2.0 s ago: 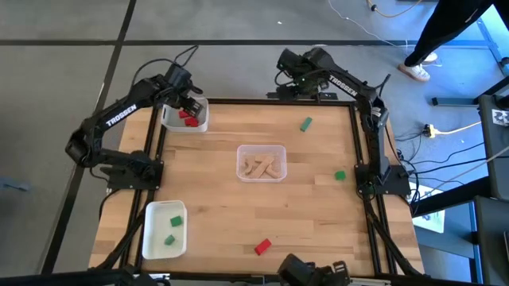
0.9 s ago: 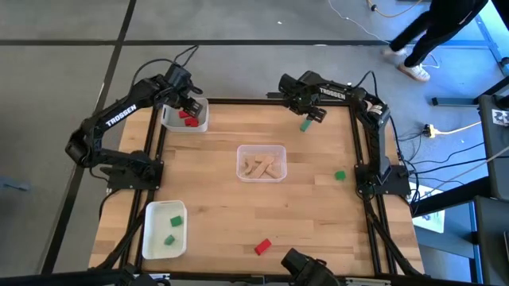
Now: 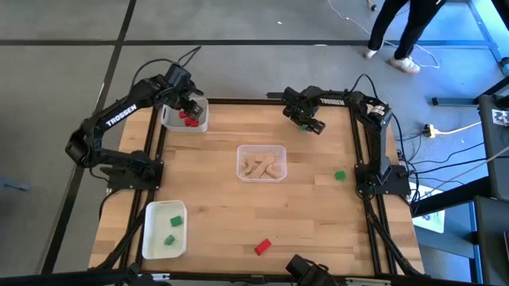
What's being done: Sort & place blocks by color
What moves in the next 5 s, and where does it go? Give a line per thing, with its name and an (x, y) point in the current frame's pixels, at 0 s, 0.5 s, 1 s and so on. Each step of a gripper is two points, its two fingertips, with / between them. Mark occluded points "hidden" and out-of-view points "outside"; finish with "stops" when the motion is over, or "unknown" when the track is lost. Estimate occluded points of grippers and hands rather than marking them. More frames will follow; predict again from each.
long green block: (306, 124) (306, 124) (306, 124) (306, 124) (305, 123) (284, 118) (259, 113) (239, 109) (230, 107) (229, 106) hidden
robot's left gripper: (189, 102)/(195, 107) (189, 102)/(195, 107) (189, 102)/(195, 107) (189, 102)/(195, 107) (189, 102)/(195, 107) (189, 102)/(195, 107) (196, 107)/(201, 111) (216, 106)/(219, 107) (222, 104)/(227, 105) (226, 107)/(230, 108) (227, 106)/(230, 107)
robot's right gripper: (299, 125)/(306, 130) (300, 124)/(308, 128) (299, 125)/(306, 130) (300, 125)/(307, 129) (301, 126)/(306, 127) (288, 122)/(292, 121) (265, 115)/(267, 111) (241, 113)/(243, 108) (235, 113)/(236, 108) stops

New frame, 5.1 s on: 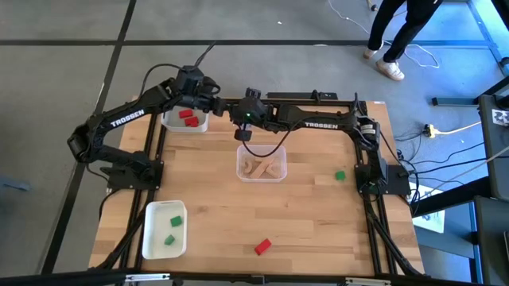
long green block: hidden hidden (213, 133) (193, 157) (161, 194) (163, 216) stops
robot's left gripper: (228, 106)/(230, 107) (228, 106)/(229, 107) (221, 114)/(222, 115) (194, 151)/(194, 152) (164, 186)/(165, 188) (163, 214)/(164, 215) (166, 215)/(167, 219) (173, 209)/(174, 212) (191, 184)/(192, 188) (200, 157)/(201, 162) (208, 137)/(209, 142)
robot's right gripper: (234, 113)/(235, 107) (234, 114)/(236, 106) (236, 112)/(238, 101) (245, 97)/(247, 84) (253, 88)/(255, 76) (254, 86)/(257, 74) (254, 86)/(257, 74) (281, 94)/(285, 82) (294, 118)/(297, 107) (321, 148)/(327, 140) (336, 163)/(346, 160)

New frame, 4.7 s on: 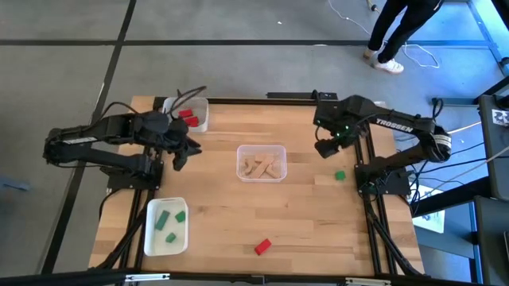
green cube: (340, 176) (340, 176) (340, 176) (339, 175) (338, 173) (324, 155) (297, 125) (284, 120) (281, 123) stops
robot's left gripper: (201, 147)/(202, 152) (213, 137)/(213, 142) (215, 138)/(216, 143) (215, 138)/(216, 143) (215, 138)/(216, 143) (215, 136)/(216, 140) (214, 129)/(215, 135) (236, 117)/(235, 123) (246, 117)/(244, 122) stops
robot's right gripper: (331, 153)/(340, 148) (337, 168)/(347, 165) (336, 176)/(346, 173) (332, 178)/(341, 176) (333, 177)/(341, 176) (320, 159)/(325, 158) (291, 125)/(295, 120) (278, 124)/(281, 117) (275, 130)/(277, 123) (271, 125)/(273, 118) (271, 124)/(273, 118)

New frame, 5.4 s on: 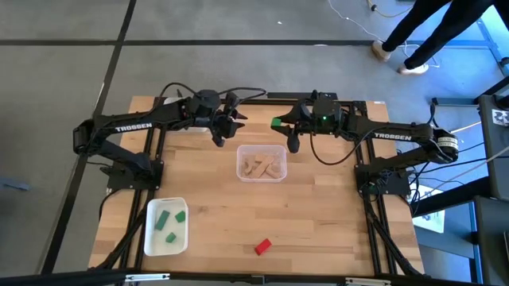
robot's left gripper: (247, 119)/(245, 124) (247, 119)/(245, 124) (247, 119)/(245, 124) (247, 119)/(245, 124) (243, 111)/(241, 116) (241, 109)/(239, 115) (245, 114)/(240, 121) (245, 112)/(239, 121) (245, 112)/(239, 121) (256, 121)/(251, 130) (268, 123)/(265, 133)

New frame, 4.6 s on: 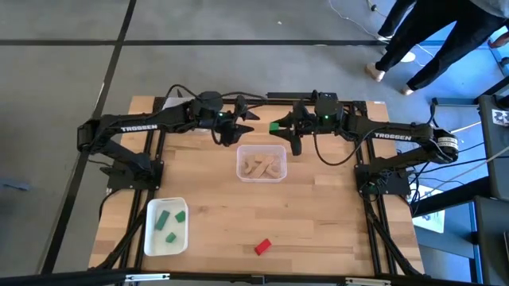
green cube: (274, 126) (274, 126) (273, 126) (273, 125) (272, 124) (267, 122) (251, 122) (226, 149) hidden hidden hidden
robot's left gripper: (259, 119)/(254, 129) (269, 125)/(265, 135) (276, 125)/(273, 134) (278, 124)/(275, 132) (278, 123)/(276, 128) (275, 120)/(274, 125) (260, 117)/(258, 124) (231, 133)/(232, 140) (194, 195)/(195, 201) (177, 224)/(179, 231) (178, 229)/(179, 237)
robot's right gripper: (269, 132)/(270, 126) (269, 131)/(269, 125) (268, 130)/(268, 124) (268, 129)/(268, 123) (268, 129)/(268, 123) (268, 131)/(268, 121) (289, 127)/(293, 115) (297, 135)/(300, 124) (297, 140)/(299, 128) (293, 138)/(294, 126) (291, 138)/(292, 126)

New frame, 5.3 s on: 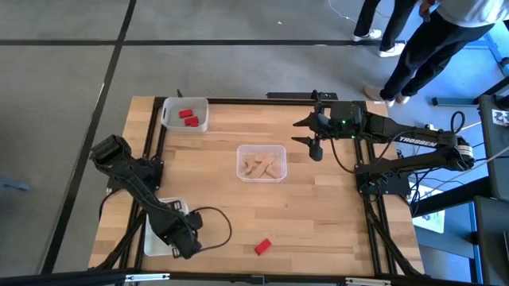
long red block: (262, 246) (262, 246) (262, 246) (262, 246) (262, 246) (262, 246) (262, 246) (262, 247) (262, 247) (259, 241) (253, 226)
robot's left gripper: (180, 227)/(181, 236) (182, 224)/(186, 233) (201, 184)/(205, 193) (208, 160)/(212, 168) (208, 160)/(211, 169) (210, 162)/(211, 173) (210, 166)/(211, 176) stops
robot's right gripper: (291, 138)/(292, 126) (291, 138)/(293, 126) (291, 141)/(291, 128) (291, 159)/(287, 146) (273, 202)/(268, 188) (268, 235)/(263, 223) (268, 247)/(261, 236) (266, 256)/(259, 246) (265, 253)/(257, 243) (261, 248)/(257, 240) (256, 242)/(254, 235)

